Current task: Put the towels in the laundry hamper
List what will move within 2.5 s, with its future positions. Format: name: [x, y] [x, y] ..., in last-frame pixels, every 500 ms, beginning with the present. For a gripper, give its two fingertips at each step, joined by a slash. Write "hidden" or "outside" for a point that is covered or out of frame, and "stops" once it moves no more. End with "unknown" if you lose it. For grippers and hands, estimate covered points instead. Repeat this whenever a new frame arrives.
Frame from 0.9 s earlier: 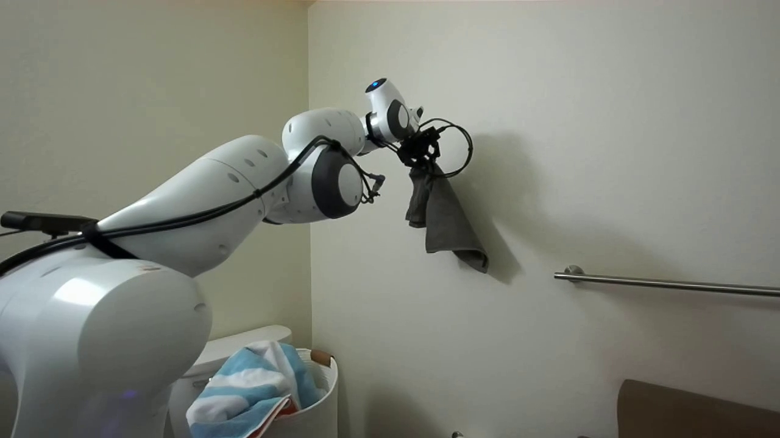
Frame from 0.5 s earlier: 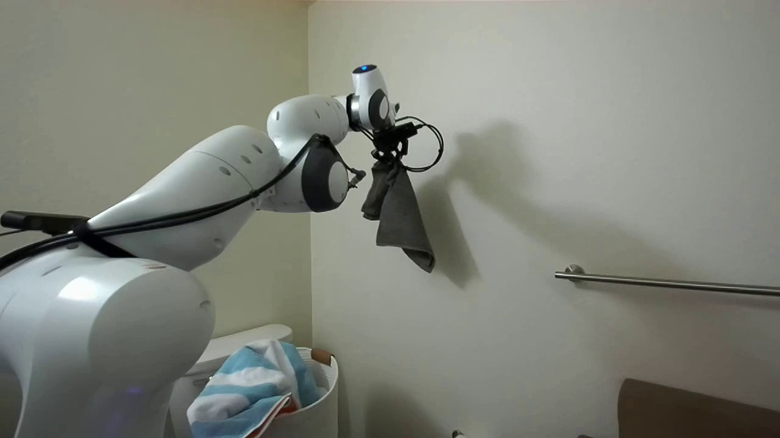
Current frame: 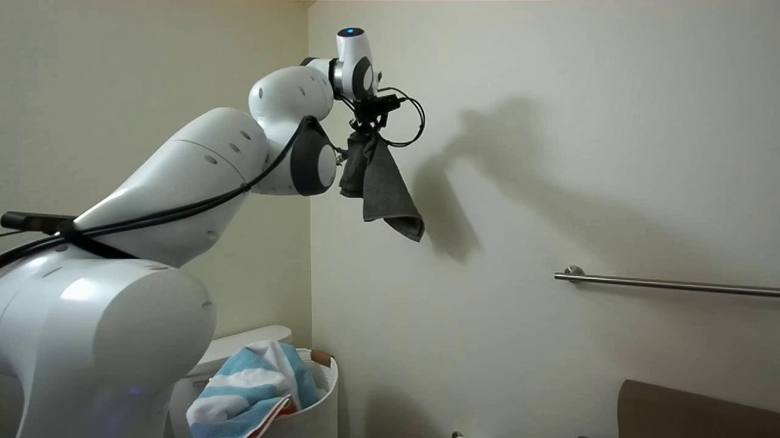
dark gray towel: [379, 185] [369, 170] [337, 156] [320, 128] [314, 124] [311, 127]
gripper: [374, 138]/[372, 139] [365, 119]/[362, 121] [333, 112]/[330, 113] [311, 71]/[308, 73] [307, 66]/[304, 68] [288, 69]/[285, 70]

